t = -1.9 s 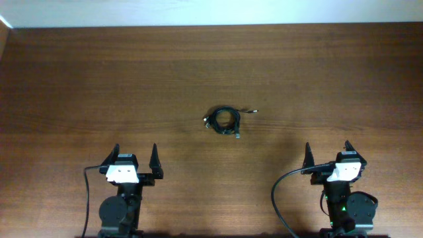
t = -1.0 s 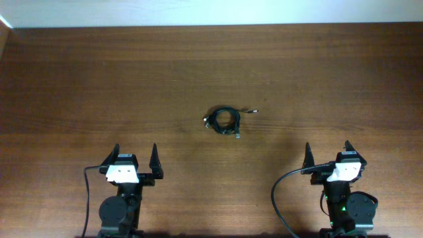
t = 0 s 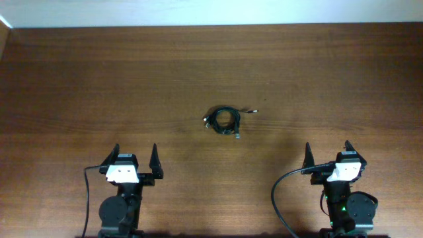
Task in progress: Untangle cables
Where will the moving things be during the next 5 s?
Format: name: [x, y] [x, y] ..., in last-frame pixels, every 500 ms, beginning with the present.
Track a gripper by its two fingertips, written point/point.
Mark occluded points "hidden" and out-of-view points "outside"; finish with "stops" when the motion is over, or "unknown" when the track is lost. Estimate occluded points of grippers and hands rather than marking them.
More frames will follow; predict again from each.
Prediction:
robot's left gripper: [118, 145]/[153, 145] [118, 145]/[153, 145] [150, 140]/[181, 156] [132, 128]/[171, 147] [154, 100]/[185, 114] [152, 103]/[187, 105] [163, 111]/[196, 110] [169, 112]/[200, 111] [169, 112]/[200, 111] [183, 106]/[214, 107] [199, 109]/[219, 109]
robot's right gripper: [309, 144]/[345, 142] [309, 144]/[345, 142] [309, 144]/[345, 142] [309, 144]/[345, 142] [309, 144]/[345, 142] [309, 144]/[345, 142] [309, 144]/[345, 142] [276, 176]/[300, 145] [311, 157]/[348, 140] [295, 149]/[312, 141] [293, 137]/[324, 145]

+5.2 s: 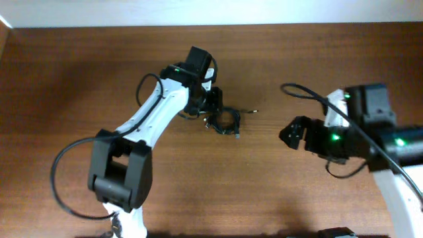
coiled black cable bundle: [225, 121] [225, 121] [225, 121] [226, 121] [228, 123] [231, 124] [234, 125] [238, 125] [239, 128] [249, 124] [245, 130]
thin black USB cable: [226, 120] [226, 120] [226, 120] [227, 120] [229, 121] [232, 122] [235, 123] [239, 123] [241, 125] [250, 122] [245, 129]
robot's left gripper: [207, 110]/[222, 109] [212, 112]/[222, 111] [210, 117]/[220, 116] [210, 117]/[217, 116] [211, 117]/[216, 117] [212, 117]/[212, 117] [220, 108]/[220, 108] [233, 112]/[233, 112] [244, 114]/[244, 114] [253, 109]/[253, 109] [254, 106]/[254, 106]
robot's right gripper: [280, 135]/[310, 146] [256, 138]/[286, 145] [255, 136]/[286, 143] [255, 136]/[286, 143] [255, 136]/[286, 143] [255, 135]/[285, 142] [256, 131]/[286, 138] [257, 128]/[288, 135] [255, 129]/[286, 136] [258, 119]/[289, 127] [271, 118]/[304, 128]

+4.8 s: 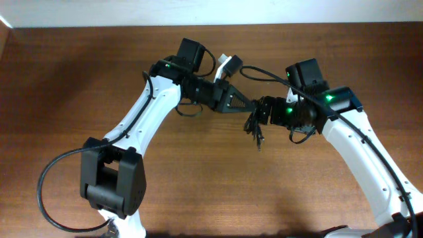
coiled black cable bundle: [254, 123] [232, 141] [232, 141] [232, 141] [233, 141] [234, 141] [234, 135] [235, 128] stops
thin black USB cable: [254, 122] [232, 139] [232, 139] [232, 139] [233, 139] [234, 139] [235, 129] [236, 116] [233, 116] [226, 120] [229, 124]
robot's left gripper: [254, 108]/[254, 108] [250, 105]/[250, 105] [209, 116]/[217, 117] [209, 136]/[218, 136] [213, 146]/[220, 146] [219, 149]/[221, 149] [223, 137]/[223, 137] [229, 108]/[229, 108] [215, 97]/[215, 97] [188, 86]/[188, 86] [176, 93]/[188, 93]
robot's right gripper: [261, 115]/[292, 123] [274, 118]/[307, 128] [272, 118]/[305, 128] [271, 118]/[303, 129] [271, 118]/[303, 129] [271, 119]/[303, 129] [271, 119]/[303, 129] [265, 120]/[296, 130] [263, 120]/[294, 131] stops

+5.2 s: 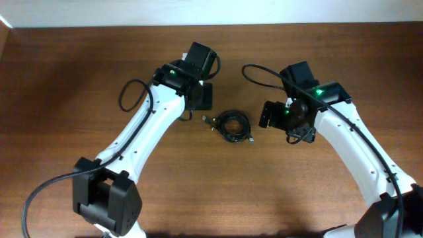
robot's left gripper: [188, 101]/[204, 101] [210, 127]/[228, 129] [217, 127]/[234, 127] [219, 134]/[234, 134] [226, 135]/[226, 135] [239, 107]/[239, 107] [216, 104]/[232, 104] [162, 95]/[194, 88] [152, 95]/[183, 85] stops
robot's right gripper: [263, 123]/[294, 134] [263, 123]/[293, 134] [293, 120]/[321, 139] [294, 121]/[321, 140] [294, 121]/[321, 140] [293, 121]/[321, 140] [283, 116]/[310, 134] [251, 127]/[269, 135] [240, 129]/[251, 133] [240, 132]/[251, 136] [247, 135]/[247, 135]

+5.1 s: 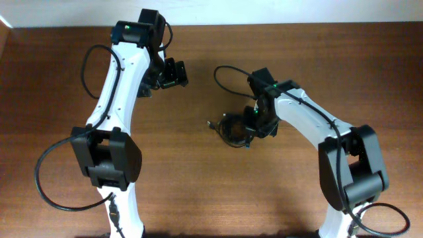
coiled black cable bundle: [237, 130] [252, 120] [267, 123] [277, 121] stops
thin black USB cable: [233, 130] [249, 119] [256, 121] [260, 115] [259, 104] [254, 106] [249, 107] [242, 109] stops
robot's left gripper: [152, 95]/[183, 85] [152, 95]/[183, 85] [152, 95]/[183, 85] [152, 95]/[183, 85] [157, 95]/[189, 87] [158, 95]/[189, 87] [189, 95]/[219, 93] [218, 104]/[244, 92] [242, 116]/[264, 99] [261, 125]/[275, 114] [261, 123]/[273, 115]
robot's right gripper: [248, 133]/[248, 133] [248, 106]/[249, 106] [251, 113]/[251, 113] [250, 97]/[250, 97] [259, 83]/[259, 83] [251, 84]/[251, 84] [238, 83]/[238, 83] [232, 87]/[232, 87] stops

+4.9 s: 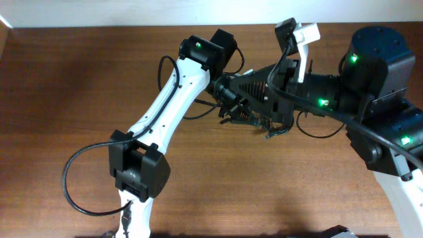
coiled black cable bundle: [277, 120] [277, 120] [277, 120] [277, 120] [249, 106] [241, 106] [228, 119] [212, 126] [201, 118] stops
thin black USB cable: [243, 109] [243, 108] [244, 108] [259, 97] [247, 91] [238, 92] [225, 89] [225, 89] [220, 89] [182, 78] [118, 66]
robot's left gripper: [262, 124]/[273, 116] [263, 121]/[271, 116] [266, 117]/[266, 117] [245, 102]/[245, 102] [238, 69]/[238, 69] [236, 49]/[236, 49] [225, 39]/[225, 39] [228, 2]/[228, 2] outside outside [75, 3]/[75, 3]
robot's right gripper: [233, 85]/[233, 85] [233, 85]/[233, 85] [232, 87]/[235, 84] [274, 71]/[299, 75] [310, 79]/[338, 93] [296, 84]/[324, 100] [256, 87]/[283, 93] [251, 93]/[278, 94] [252, 94]/[278, 95] [251, 94]/[278, 96] [226, 100]/[252, 97]

